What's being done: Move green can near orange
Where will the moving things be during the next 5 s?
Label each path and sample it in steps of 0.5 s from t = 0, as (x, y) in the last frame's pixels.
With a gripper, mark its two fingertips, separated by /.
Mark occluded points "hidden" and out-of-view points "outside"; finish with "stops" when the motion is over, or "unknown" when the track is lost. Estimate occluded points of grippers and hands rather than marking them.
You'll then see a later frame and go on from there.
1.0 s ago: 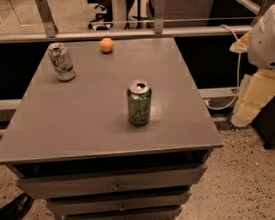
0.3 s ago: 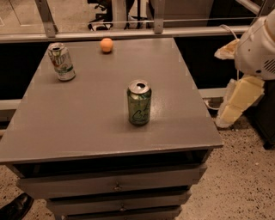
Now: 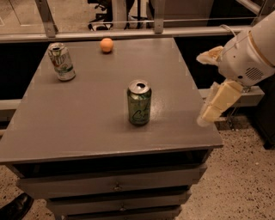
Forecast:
green soda can: (139, 103) (139, 103) (139, 103) (138, 102) (136, 102) (139, 96) (140, 94) (135, 85) (131, 67) (133, 44) (134, 34)
robot gripper: (201, 123)/(198, 58) (169, 126)/(170, 69) (147, 122)/(152, 75) (132, 115)/(139, 81) (126, 109)/(134, 84) (130, 103)/(138, 78) (131, 101)/(139, 76) (126, 92)/(133, 69) (122, 73)/(129, 53) (125, 50)/(132, 30) (126, 38)/(133, 21)

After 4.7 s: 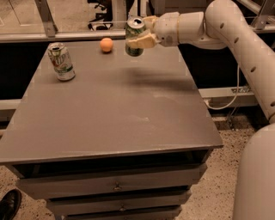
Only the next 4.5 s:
green soda can: (135, 37) (134, 32) (133, 34) (130, 38) (128, 40) (127, 40) stops
robot gripper: (127, 42)/(134, 22) (125, 36)/(133, 20) (124, 37)/(132, 23) (122, 39)/(129, 27) (119, 40)/(127, 29) (118, 40)/(126, 30) (117, 40)/(125, 31) (114, 43)/(125, 27) (112, 48)/(127, 25) (119, 47)/(135, 25)

